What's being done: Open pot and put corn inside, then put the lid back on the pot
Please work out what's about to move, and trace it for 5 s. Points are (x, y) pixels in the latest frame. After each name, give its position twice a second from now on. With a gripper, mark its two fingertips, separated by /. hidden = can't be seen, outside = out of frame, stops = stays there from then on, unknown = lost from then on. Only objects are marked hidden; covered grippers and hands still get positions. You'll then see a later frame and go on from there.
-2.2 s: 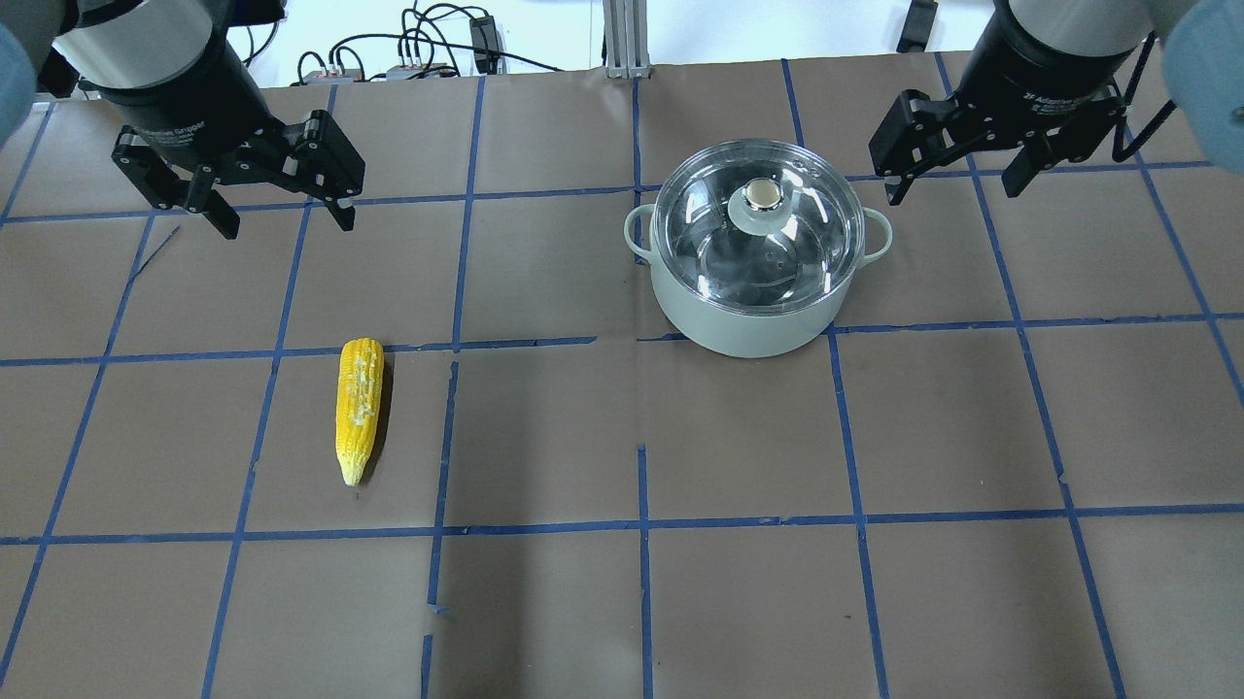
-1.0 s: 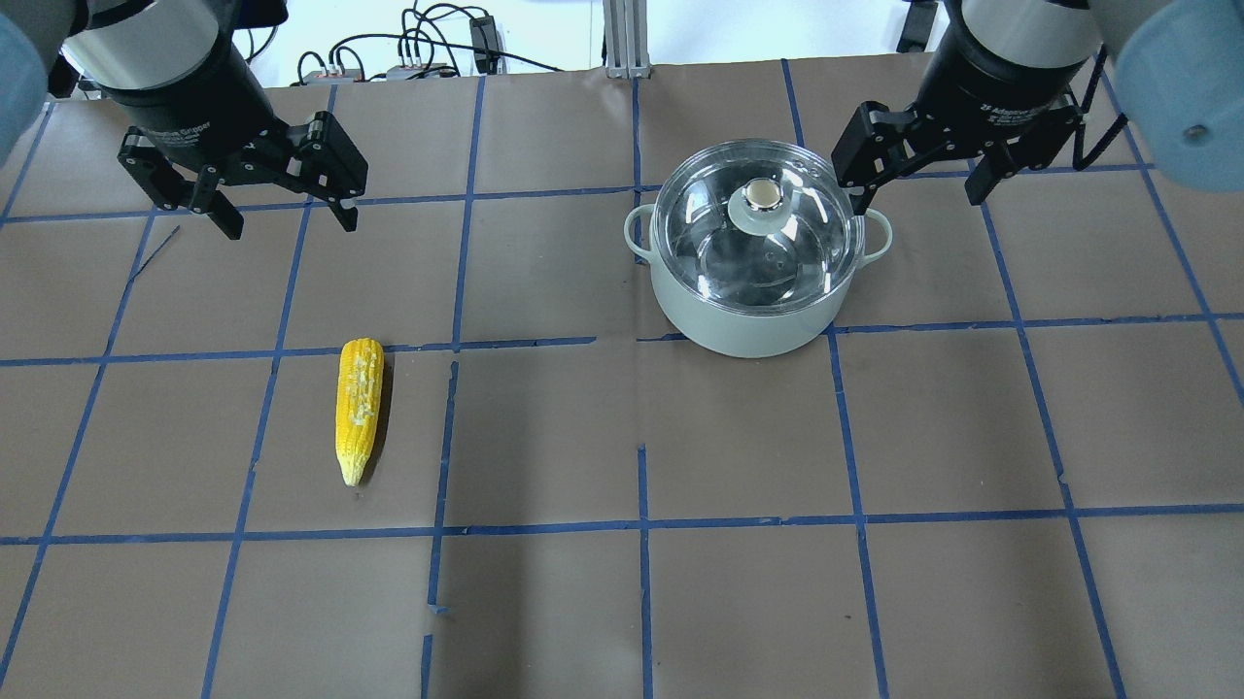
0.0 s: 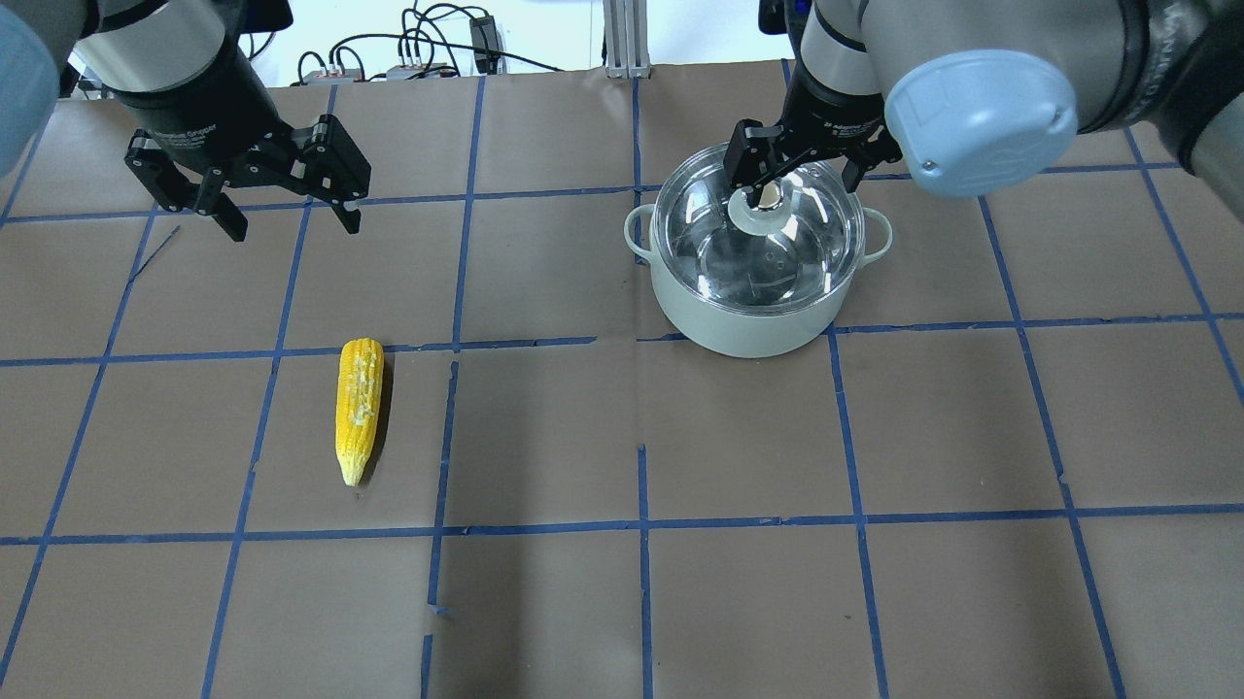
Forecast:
robot's right gripper: (757, 198)/(845, 185) (744, 196)/(826, 183) (739, 185)/(820, 172) (736, 176)/(815, 165) (732, 185)/(809, 174) (731, 196)/(806, 186) (734, 200)/(801, 191) (743, 202)/(792, 195) stops

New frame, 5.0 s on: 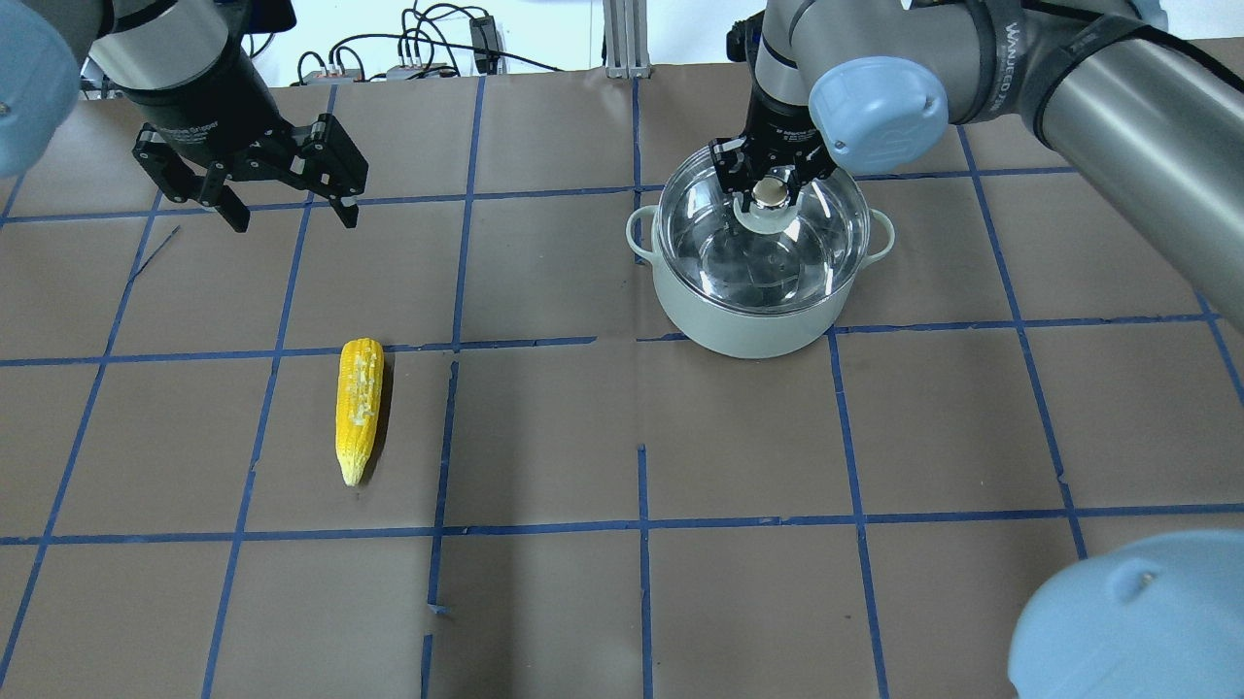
glass pot lid: (764, 223) (771, 209) (802, 205) (842, 228) (879, 258) (879, 280) (879, 284) (900, 280) (933, 276) (953, 309) (959, 324)
yellow corn cob: (360, 410) (360, 410) (360, 410) (360, 410) (360, 410) (358, 403) (404, 365) (490, 310) (589, 250) (699, 209) (725, 215)
robot's left gripper: (256, 228)/(355, 223) (224, 242)/(315, 240) (240, 303)/(318, 303) (300, 372)/(369, 371) (327, 387)/(391, 385) (351, 387)/(387, 386) (383, 354)/(413, 353) (483, 278)/(515, 277) (602, 208)/(636, 207) (696, 172)/(724, 172) (717, 183)/(740, 184)
robot's right gripper: (747, 203)/(788, 197) (752, 185)/(795, 178) (778, 169)/(826, 162) (834, 214)/(888, 207) (857, 226)/(911, 221) (858, 252)/(913, 247) (857, 255)/(912, 249) (864, 254)/(919, 248) (915, 248)/(970, 241) (929, 285)/(983, 278) (938, 296)/(991, 290)

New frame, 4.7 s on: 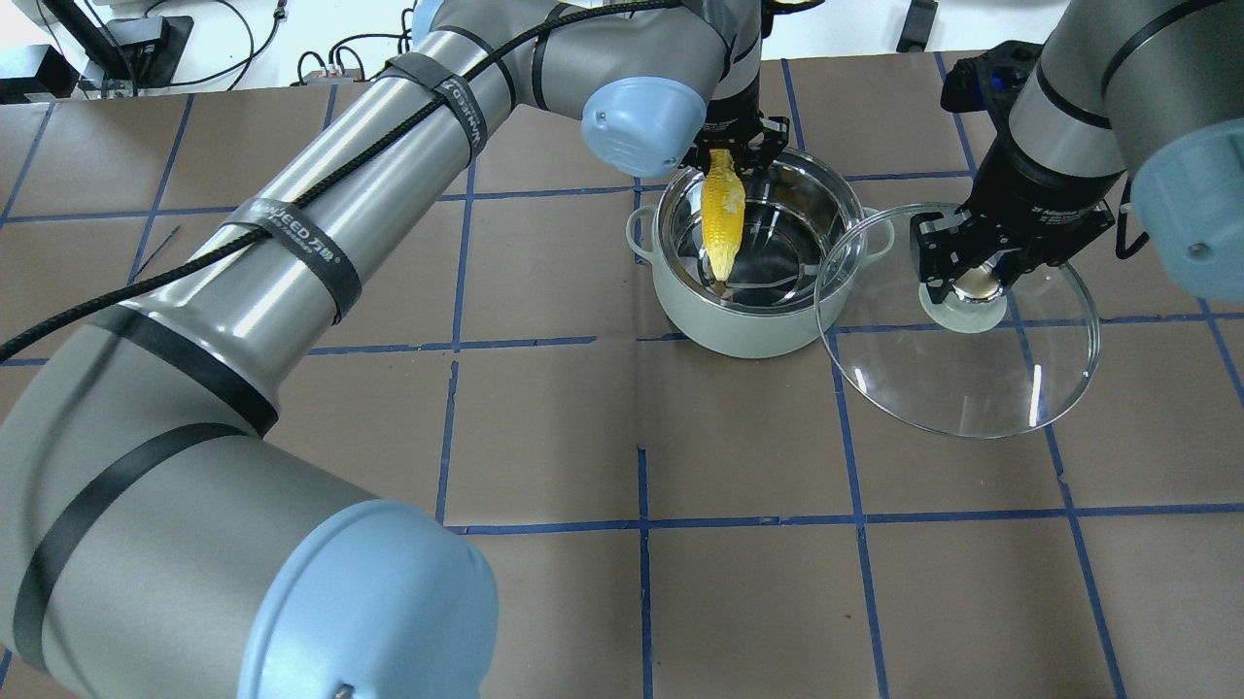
glass pot lid: (958, 320) (960, 326) (949, 311) (935, 294) (852, 250) (810, 231) (776, 215) (767, 220) stops
yellow corn cob: (723, 208) (727, 220) (747, 232) (769, 244) stops
robot's left gripper: (711, 175)/(734, 175) (716, 186)/(740, 187) (681, 171)/(754, 175) (584, 158)/(659, 167) (417, 192)/(502, 193) (294, 214)/(391, 212) (280, 216)/(377, 213) (285, 218)/(381, 215) stops
robot's right gripper: (935, 291)/(989, 285) (938, 298)/(992, 292) (937, 298)/(991, 292) (916, 269)/(970, 264) (812, 215)/(862, 207) (765, 184)/(810, 176) (756, 185)/(799, 178) (749, 195)/(791, 187) stops

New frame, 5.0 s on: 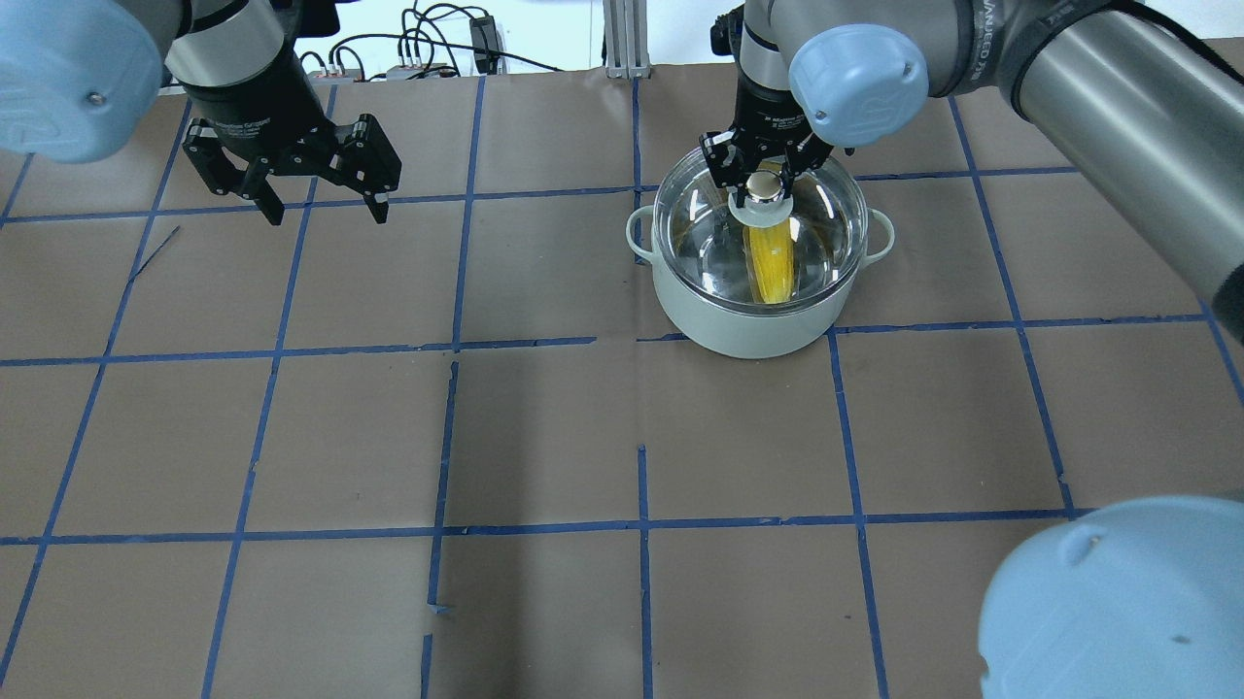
robot's right gripper: (742, 199)/(782, 191) (742, 199)/(782, 191) (742, 198)/(783, 190) (742, 206)/(783, 198) (742, 204)/(786, 196) (729, 189)/(806, 175) (760, 162)/(849, 146) (823, 232)/(924, 217) (843, 243)/(946, 231) (853, 209)/(959, 198) (805, 165)/(905, 153)

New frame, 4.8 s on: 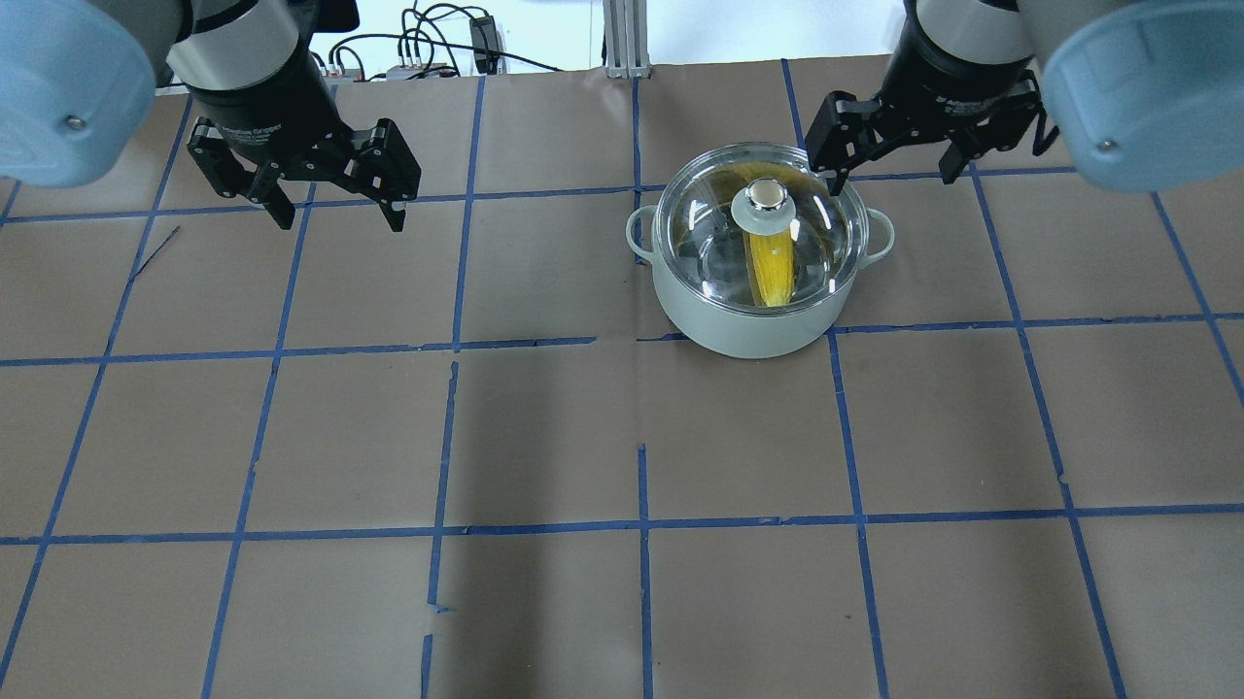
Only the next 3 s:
robot's right gripper: (833, 183)/(935, 172) (757, 158)/(848, 143) (736, 179)/(816, 165) (731, 185)/(807, 172) stops

